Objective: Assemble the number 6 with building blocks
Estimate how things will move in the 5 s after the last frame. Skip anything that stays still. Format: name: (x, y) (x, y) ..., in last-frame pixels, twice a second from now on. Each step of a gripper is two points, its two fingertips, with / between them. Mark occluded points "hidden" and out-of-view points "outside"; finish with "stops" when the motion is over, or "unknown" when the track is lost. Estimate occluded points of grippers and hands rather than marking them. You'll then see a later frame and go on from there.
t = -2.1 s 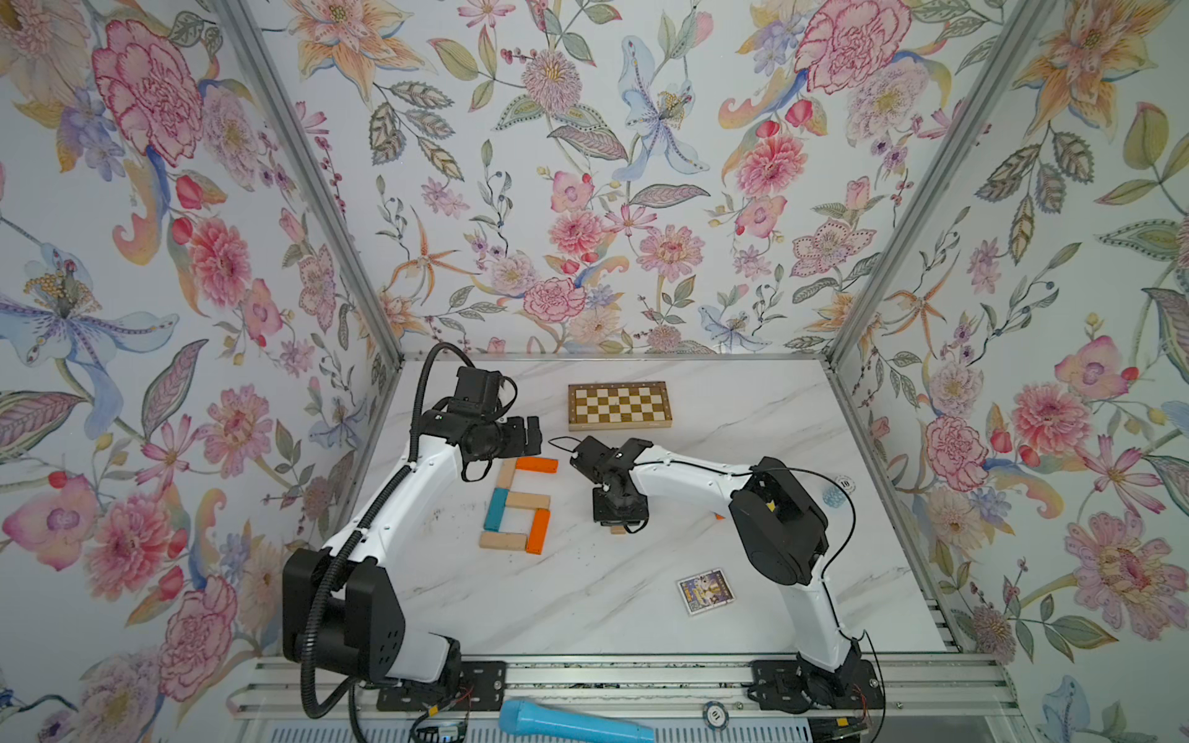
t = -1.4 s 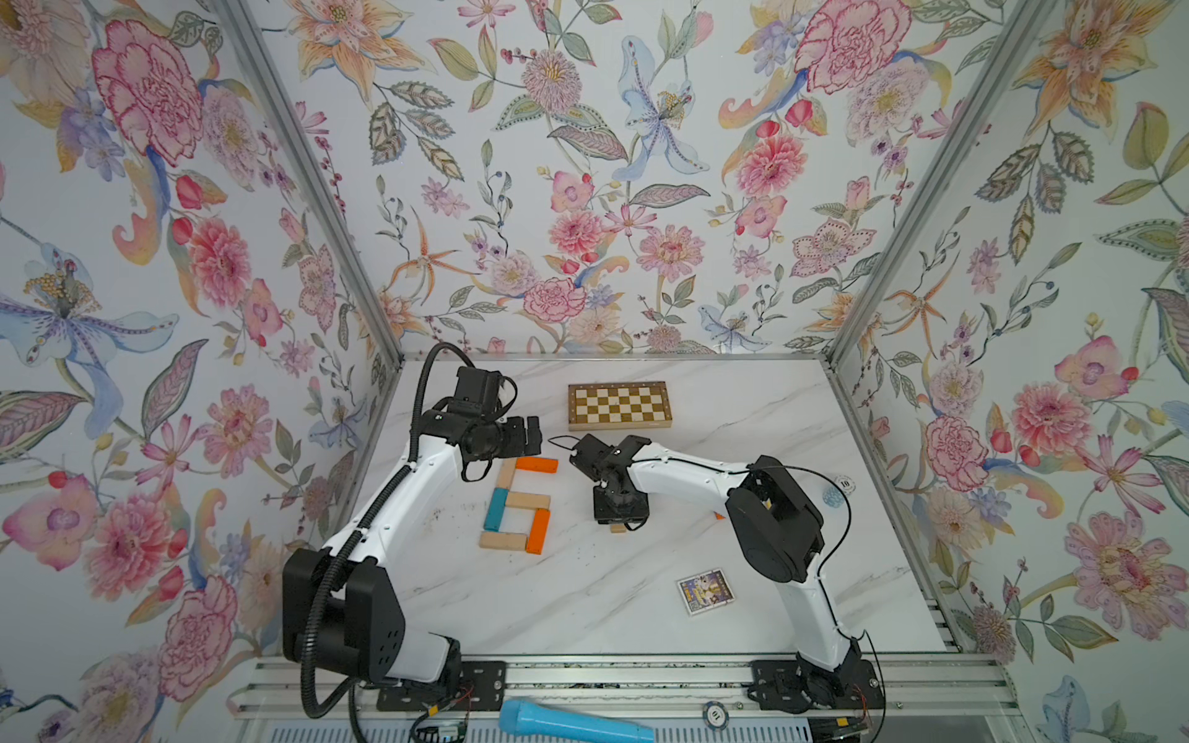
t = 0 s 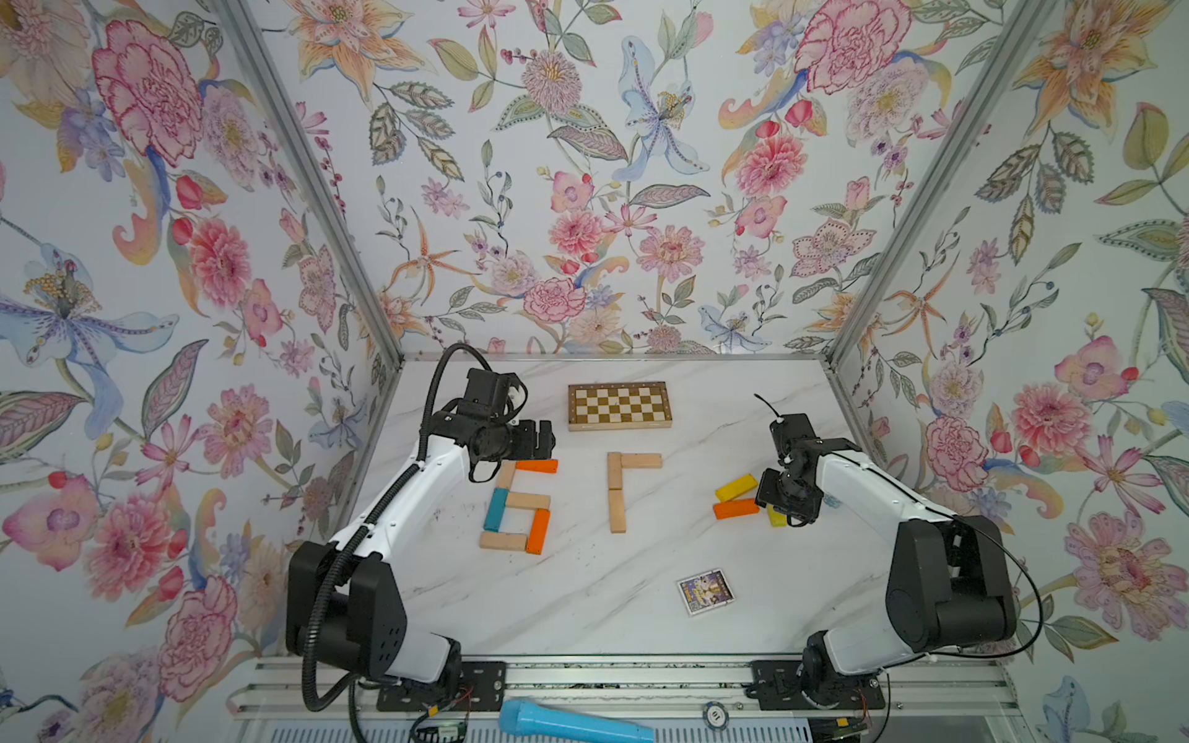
lemon yellow block: (775, 507) (775, 507) (775, 507) (771, 470) (721, 475) (671, 480) (655, 486) stops
robot's left gripper: (510, 444)/(554, 442) (513, 445)/(557, 443) (513, 447)/(557, 445) (512, 446)/(556, 444) (507, 438)/(552, 434) (507, 438)/(552, 434) (507, 438)/(553, 434) (510, 439)/(555, 435) (510, 439)/(555, 435) (511, 443)/(555, 439) (567, 480)/(584, 481)
robot's right gripper: (765, 504)/(794, 514) (768, 499)/(795, 502) (766, 503)/(779, 504) (765, 459)/(776, 462) (697, 474)/(703, 483) (666, 472)/(669, 482) (657, 482)/(659, 491) (654, 488)/(657, 499) (650, 482)/(654, 501) (658, 443)/(668, 464) (698, 484)/(707, 490)

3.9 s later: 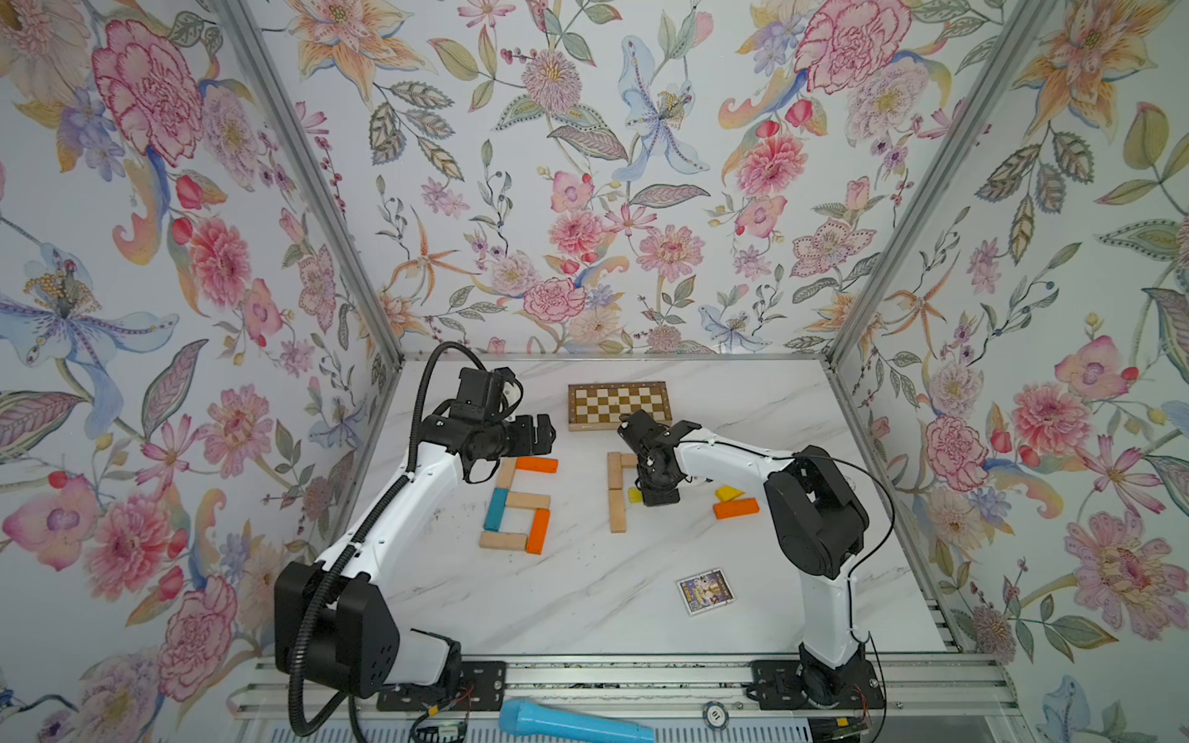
robot's left gripper: (510, 439)/(555, 435) (510, 440)/(554, 436) (556, 471)/(580, 472) (593, 502)/(595, 502) (597, 503)/(598, 503) (600, 501)/(601, 501) stops
robot's right gripper: (650, 483)/(654, 501) (651, 451)/(659, 475) (703, 488)/(715, 498) (687, 488)/(688, 489) (681, 495)/(681, 495) (673, 495)/(673, 495) (670, 496)/(670, 496) (669, 496)/(669, 496) (672, 488)/(672, 489) stops

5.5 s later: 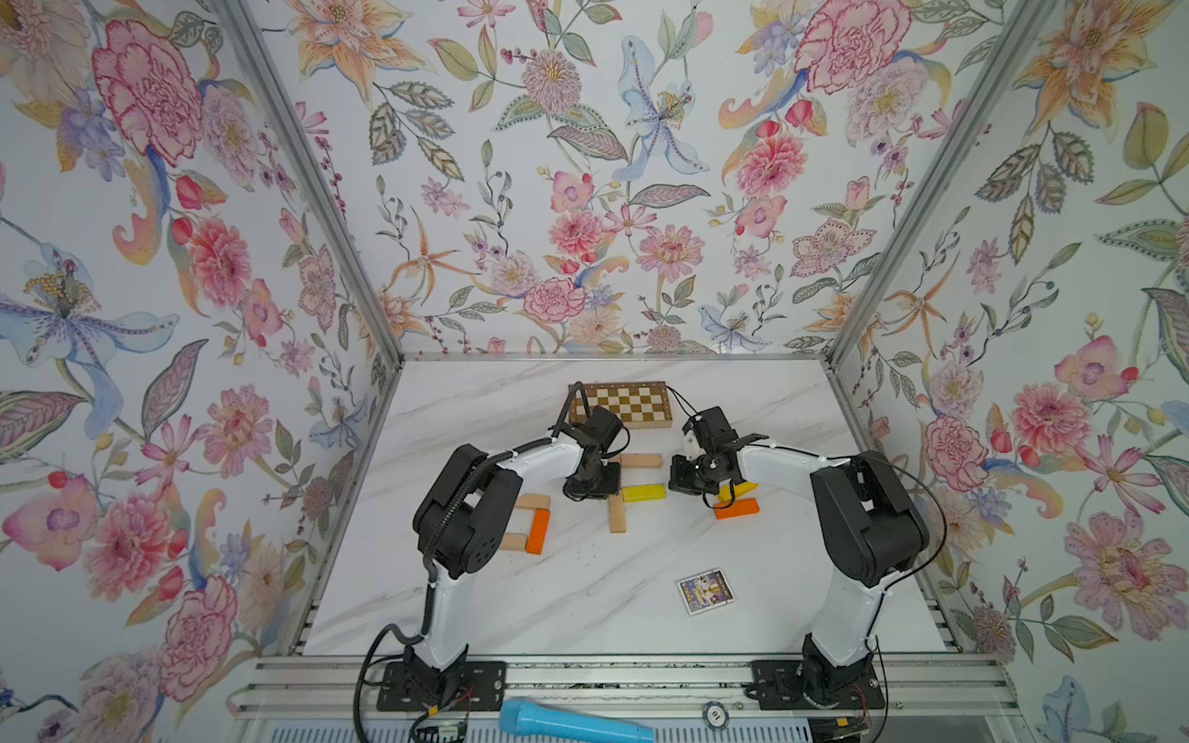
golden yellow block: (736, 487) (736, 487) (736, 487) (735, 487) (734, 487) (706, 466) (678, 444) (670, 436) (667, 433) (669, 434) (681, 440)
robot's left gripper: (606, 495)/(607, 495) (583, 469)/(616, 471) (558, 419)/(604, 430) (550, 428)/(594, 441) (553, 426)/(596, 439) (551, 427)/(594, 439) (550, 429)/(593, 440) (549, 431)/(591, 441) (540, 430)/(583, 439) stops
robot's right gripper: (670, 485)/(671, 486) (727, 457)/(745, 466) (749, 477)/(768, 494) (742, 475)/(759, 491) (729, 479)/(743, 492) (728, 484)/(737, 492) (707, 465)/(718, 471) (709, 454)/(726, 461) (675, 436)/(694, 447) (662, 426)/(681, 437) (660, 437)/(678, 446)

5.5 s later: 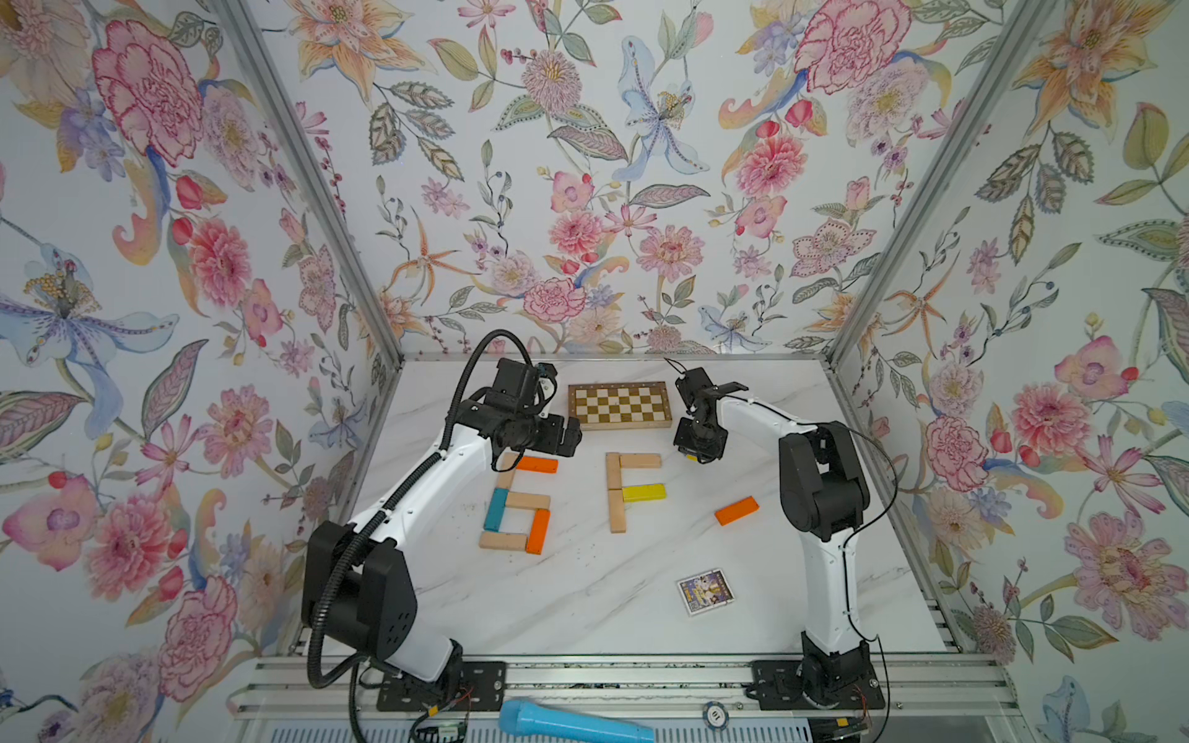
golden yellow block: (693, 446) hidden (671, 524) (660, 534) (660, 528) stops
robot's right gripper: (687, 453)/(698, 457) (691, 489)/(704, 490) (672, 544)/(685, 542) (661, 556)/(674, 554) (659, 547)/(672, 545) (656, 542)/(670, 541) (654, 541)/(673, 540) (658, 508)/(680, 507) (653, 504)/(676, 502) (649, 524)/(669, 520) (653, 528)/(665, 526)

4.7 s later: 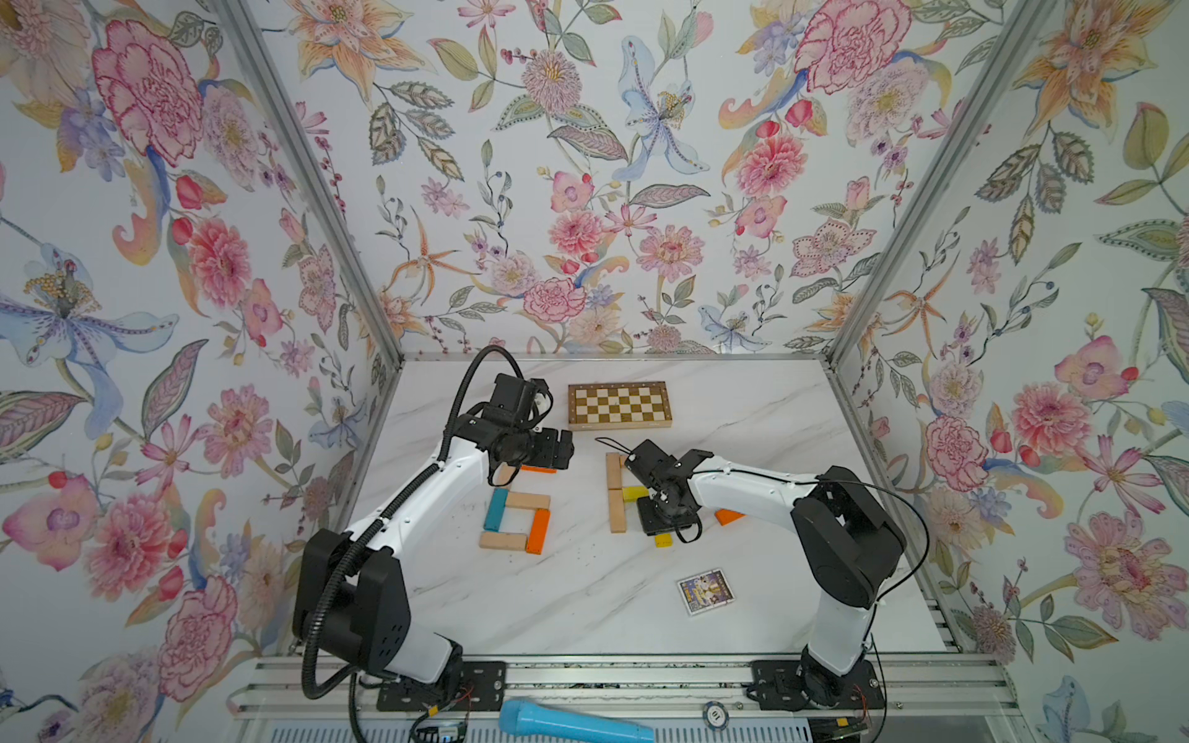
robot's right gripper: (650, 528)/(667, 524) (653, 528)/(666, 526) (658, 525)/(670, 524) (658, 525)/(671, 524) (656, 523)/(668, 522) (655, 523)/(668, 522) (655, 523)/(670, 522) (644, 501)/(670, 500) (739, 489)/(765, 505) (731, 509)/(755, 526) (730, 508)/(747, 520)

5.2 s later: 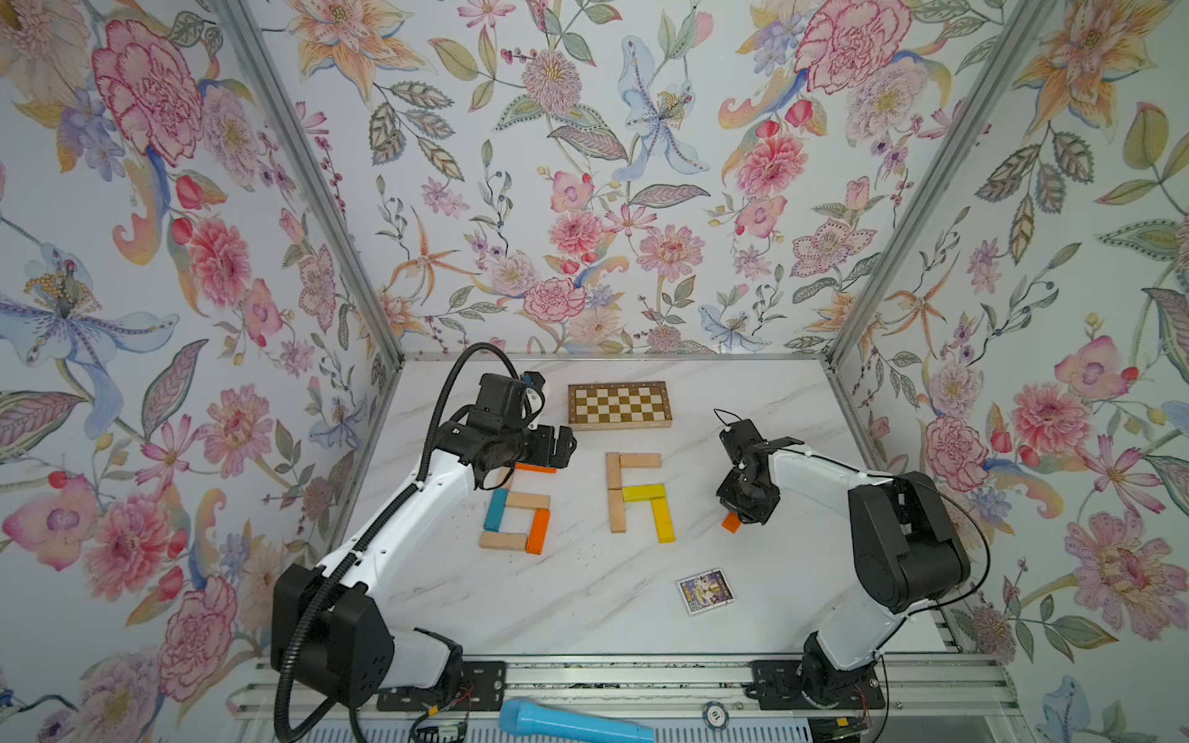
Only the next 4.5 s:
orange block: (738, 515) (688, 524) (650, 543) (630, 576) (625, 570) (626, 555) stops
robot's left gripper: (531, 438)/(575, 444) (507, 432)/(551, 433) (476, 425)/(522, 419) (472, 428)/(518, 420) (472, 427)/(517, 420) (474, 426)/(519, 418) (495, 444)/(537, 436) (556, 543)/(579, 543) (579, 573)/(596, 573) (594, 568)/(601, 569)
robot's right gripper: (734, 511)/(742, 516) (676, 497)/(685, 494) (635, 556)/(641, 548) (623, 578)/(628, 568) (627, 583)/(638, 561) (636, 567)/(647, 547) (622, 522)/(638, 504) (668, 536)/(686, 533) (665, 564)/(681, 565) (671, 560)/(682, 561)

